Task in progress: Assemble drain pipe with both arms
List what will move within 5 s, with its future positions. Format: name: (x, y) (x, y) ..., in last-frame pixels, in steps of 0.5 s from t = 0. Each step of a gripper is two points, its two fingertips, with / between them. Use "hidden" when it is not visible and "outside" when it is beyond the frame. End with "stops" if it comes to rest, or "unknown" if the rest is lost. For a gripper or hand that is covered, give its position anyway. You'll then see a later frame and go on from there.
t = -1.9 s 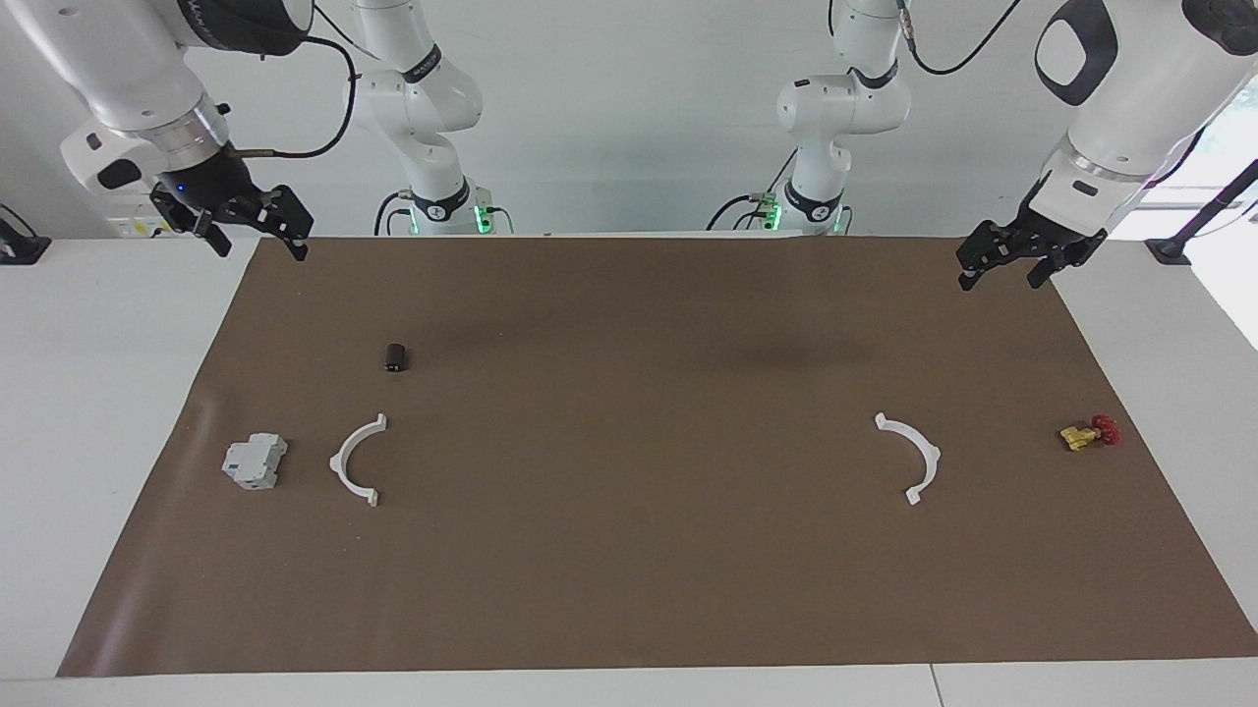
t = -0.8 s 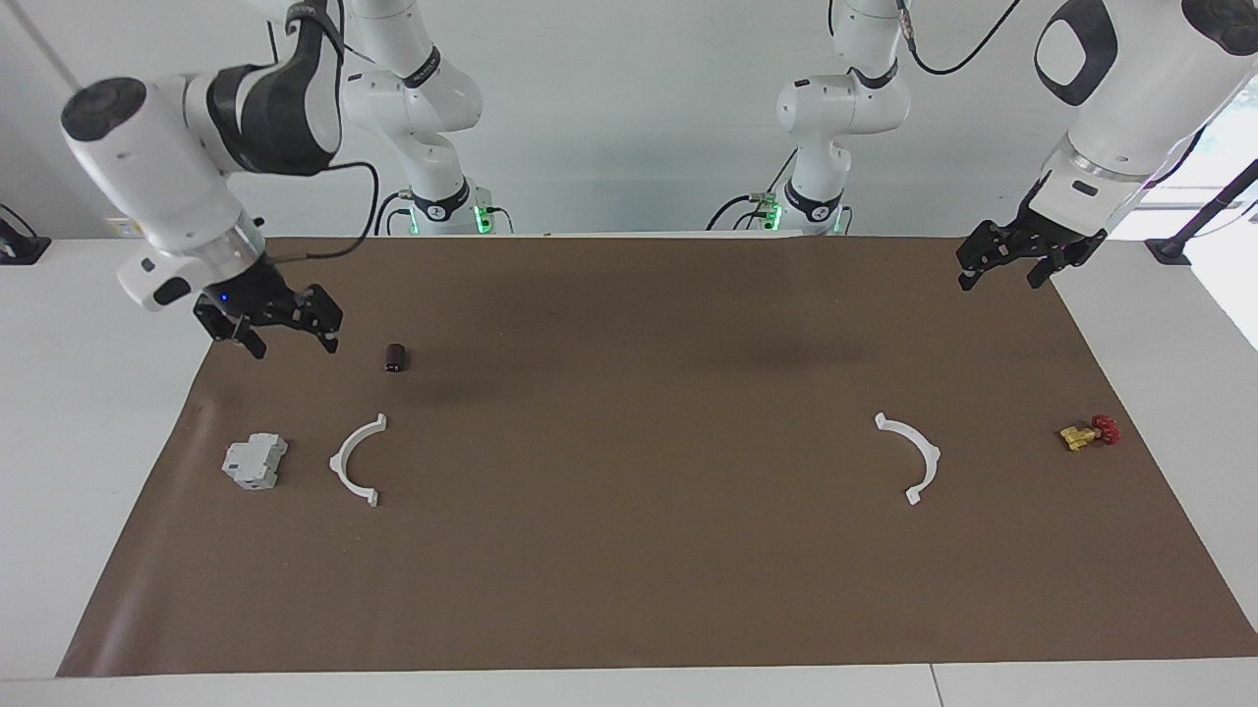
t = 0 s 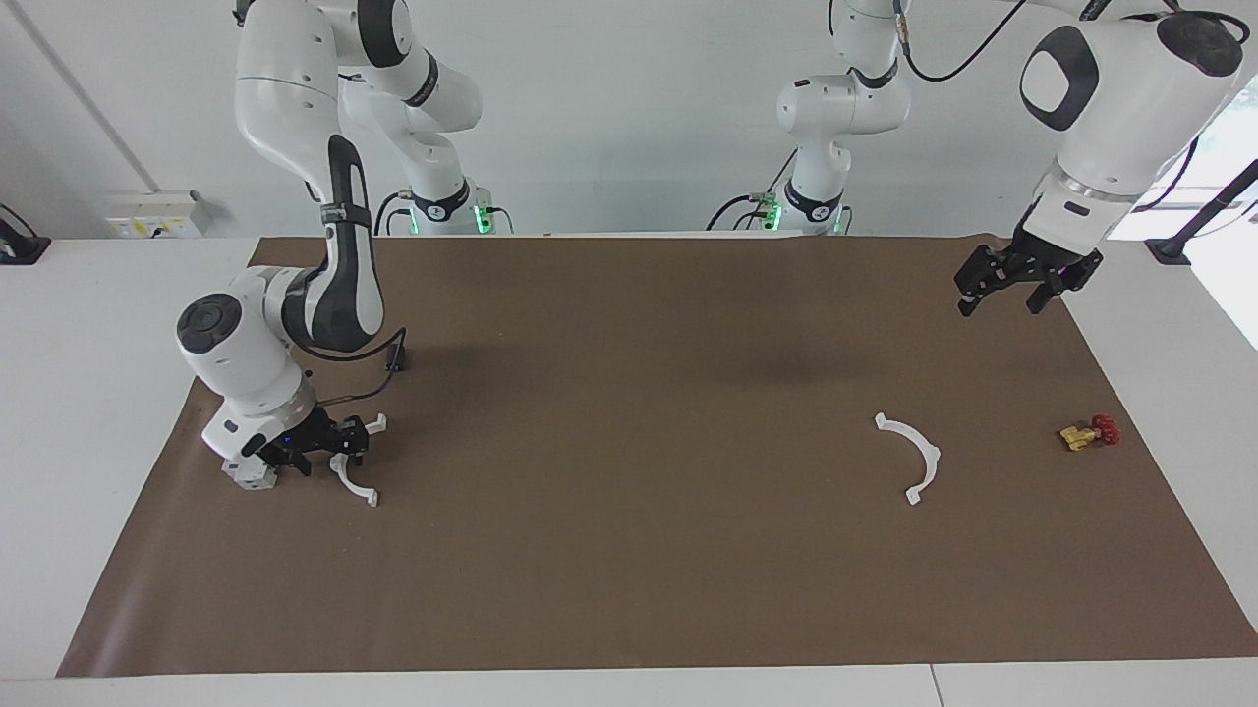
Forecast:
white half-ring pipe clamp: (354, 458) (357, 456) (389, 444) (614, 413) (613, 419) stops
white half-ring pipe clamp: (914, 456) (914, 456) (914, 456) (914, 456) (919, 453) (924, 450) (892, 450) (820, 446) (721, 434) (675, 429) (658, 426)
robot's left gripper: (969, 312)/(1033, 308) (949, 387)/(1009, 383) (931, 450)/(984, 446) (917, 460)/(965, 456) (925, 452)/(944, 450) (937, 449)/(949, 448) (937, 446)/(949, 445) (827, 440)/(839, 438) (723, 427)/(734, 425) (689, 427)/(700, 425) (673, 423)/(685, 422)
robot's right gripper: (305, 471)/(354, 462) (327, 470)/(349, 466) (361, 458)/(375, 455) (590, 421)/(603, 420) (579, 442)/(590, 440) (583, 439)/(598, 436) (514, 407)/(575, 402) (303, 243)/(371, 250) (290, 255)/(354, 261) (267, 258)/(336, 264) (263, 261)/(332, 264)

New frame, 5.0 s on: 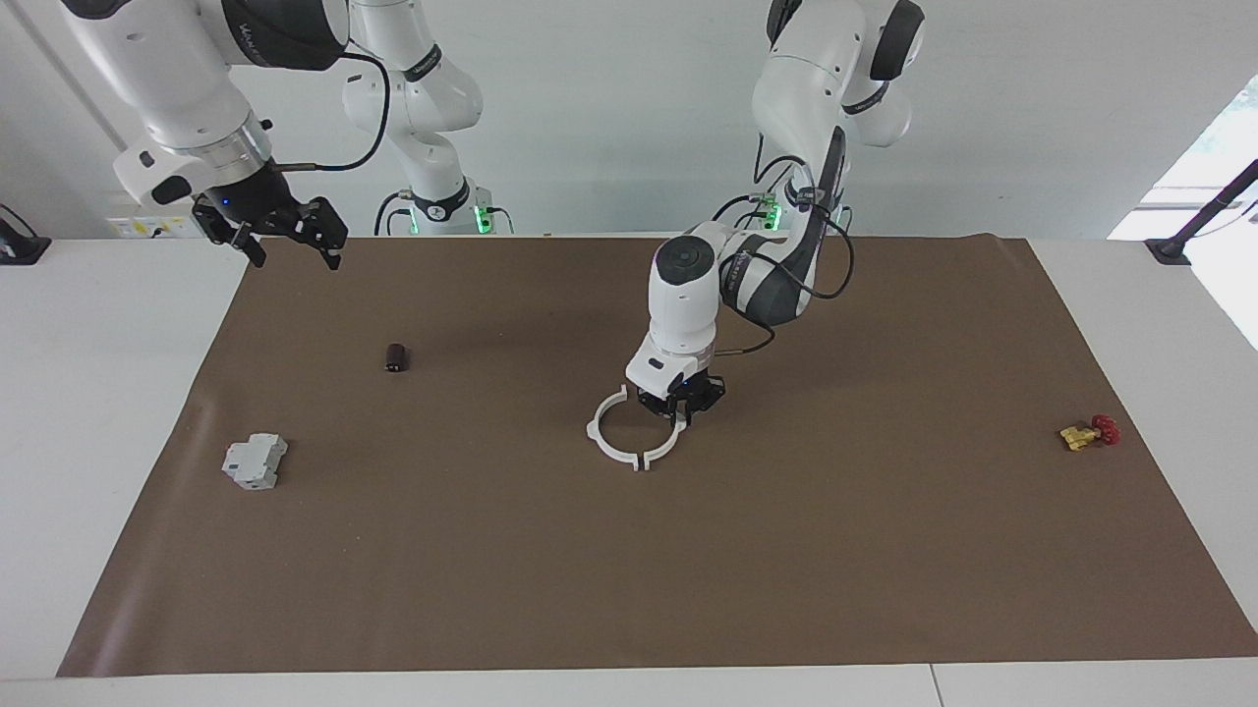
robot's left gripper: (674, 423)/(685, 422) (671, 425)/(683, 424) (664, 421)/(675, 420) (660, 419)/(671, 418) (662, 424)/(673, 423) (663, 424)/(674, 422) (661, 422)/(672, 421) (661, 422)/(672, 421) (660, 422)/(671, 420) (658, 422)/(669, 422) (648, 426)/(673, 424)

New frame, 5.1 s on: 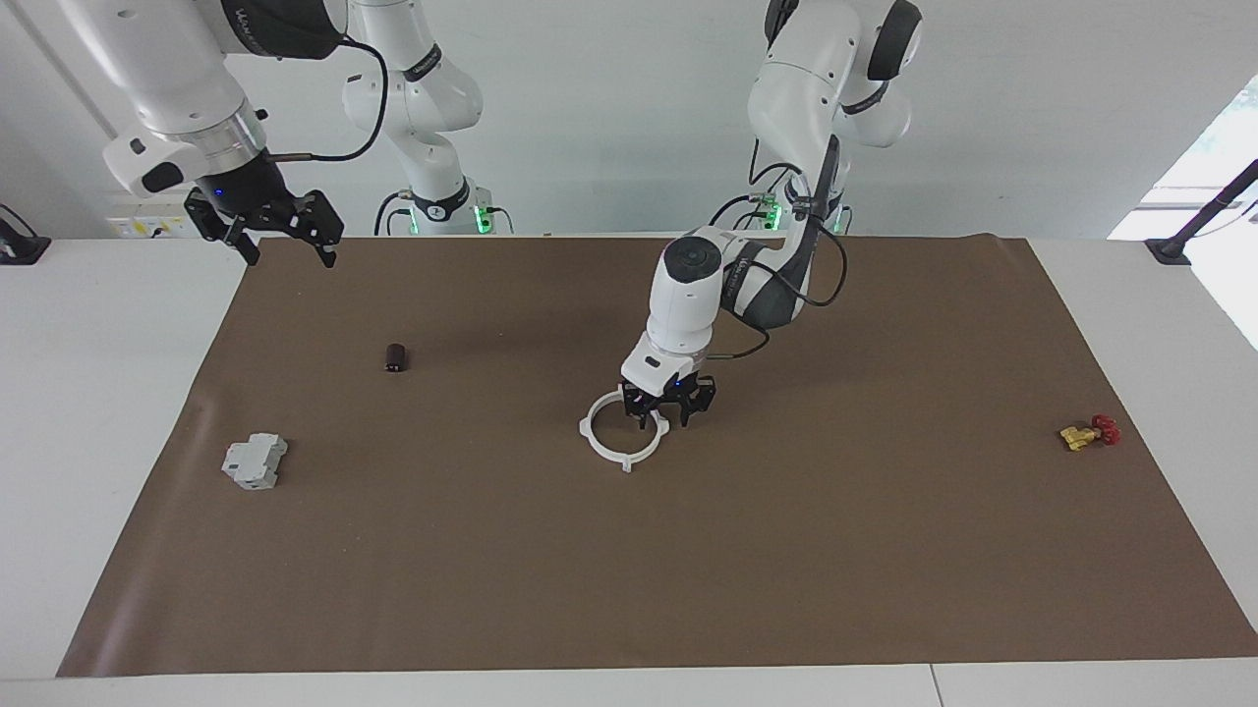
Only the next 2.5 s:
robot's left gripper: (643, 426)/(679, 423) (684, 426)/(736, 417) (820, 394)/(874, 384) (933, 347)/(991, 338) (972, 296)/(1034, 288) (979, 281)/(1042, 273)

